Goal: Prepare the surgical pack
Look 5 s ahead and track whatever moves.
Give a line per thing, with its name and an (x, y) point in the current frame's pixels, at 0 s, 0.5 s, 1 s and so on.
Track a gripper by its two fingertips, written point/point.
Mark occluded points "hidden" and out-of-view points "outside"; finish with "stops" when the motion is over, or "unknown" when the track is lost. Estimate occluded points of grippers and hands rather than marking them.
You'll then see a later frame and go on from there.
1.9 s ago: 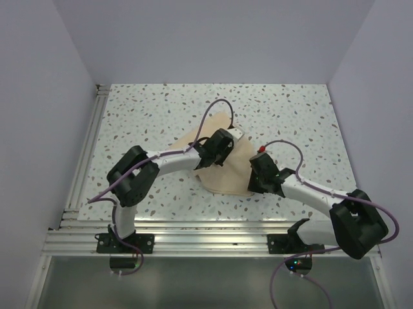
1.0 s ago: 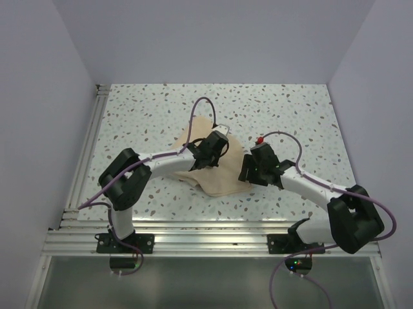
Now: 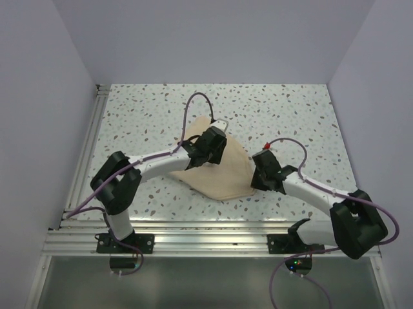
beige cloth wrap: (215, 162) (217, 164) (219, 165) (220, 165) (220, 166) (219, 166) (218, 162) (216, 155) (214, 149) (213, 149) (221, 158)
robot's left gripper: (210, 153)/(219, 156) (212, 153)/(221, 157) (218, 156)/(227, 161) (221, 158)/(227, 162) (225, 161)/(225, 161) (224, 160)/(225, 161) (229, 151)/(230, 151) (227, 147)/(228, 148) (222, 141)/(223, 141) (222, 139)/(223, 140) (236, 155)/(236, 155)
robot's right gripper: (253, 185)/(253, 185) (261, 185)/(261, 185) (267, 183)/(267, 183) (267, 181)/(267, 181) (266, 180)/(267, 180) (258, 170)/(263, 171) (248, 173)/(252, 174) (233, 167)/(236, 168) (223, 157)/(224, 157) (219, 152)/(219, 152) (231, 166)/(232, 167)

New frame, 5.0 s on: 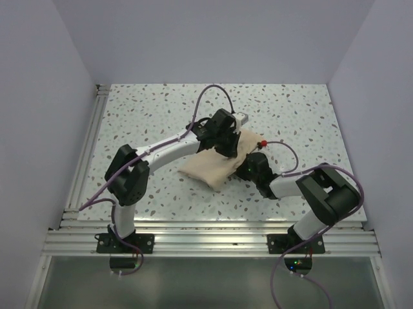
beige cloth wrap: (221, 158) (224, 169) (232, 172) (231, 171) (230, 169) (228, 168) (228, 167) (228, 165) (228, 163) (226, 160) (225, 157)
robot's left gripper: (236, 155)/(236, 156) (239, 170)/(240, 170) (244, 176)/(246, 178) (239, 173)/(251, 184) (227, 175)/(239, 190) (229, 182)/(240, 196) (226, 186)/(237, 200) (228, 189)/(232, 194) (231, 190)/(233, 192) (226, 181)/(228, 184) (226, 181)/(228, 183)
robot's right gripper: (231, 166)/(232, 167) (249, 173)/(250, 174) (260, 176)/(275, 186) (258, 166)/(274, 178) (253, 162)/(266, 172) (254, 161)/(267, 169) (256, 158)/(268, 165) (256, 155)/(261, 158) (256, 153)/(259, 155) (258, 149)/(259, 150) (258, 149)/(259, 150)

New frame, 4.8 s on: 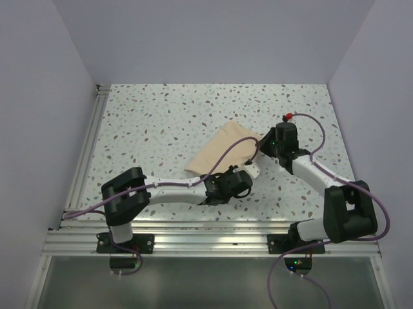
beige cloth wrap: (224, 154) (227, 163) (229, 166) stops
robot's left gripper: (226, 176)/(228, 178) (230, 189)/(232, 192) (228, 188)/(240, 203) (227, 162)/(242, 175) (236, 173)/(246, 182) (241, 179)/(250, 190) (241, 183)/(251, 196) (221, 169)/(234, 179) (232, 182)/(235, 185) (233, 194)/(233, 194) (236, 204)/(236, 204)
robot's right gripper: (258, 144)/(259, 145) (259, 154)/(262, 156) (264, 155)/(280, 164) (273, 160)/(274, 161) (267, 168)/(267, 168) (263, 166)/(263, 166) (268, 160)/(268, 160) (276, 148)/(276, 148) (244, 136)/(244, 136) (221, 134)/(221, 134) (222, 127)/(222, 127)

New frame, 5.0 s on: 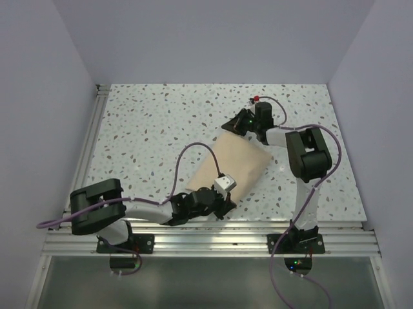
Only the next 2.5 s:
robot's left gripper: (236, 204)/(236, 204) (197, 163)/(212, 170) (155, 161)/(177, 163) (152, 170)/(173, 171) stops
robot's right gripper: (222, 127)/(222, 127) (238, 113)/(248, 116) (261, 144)/(278, 145) (268, 161)/(285, 165) stops

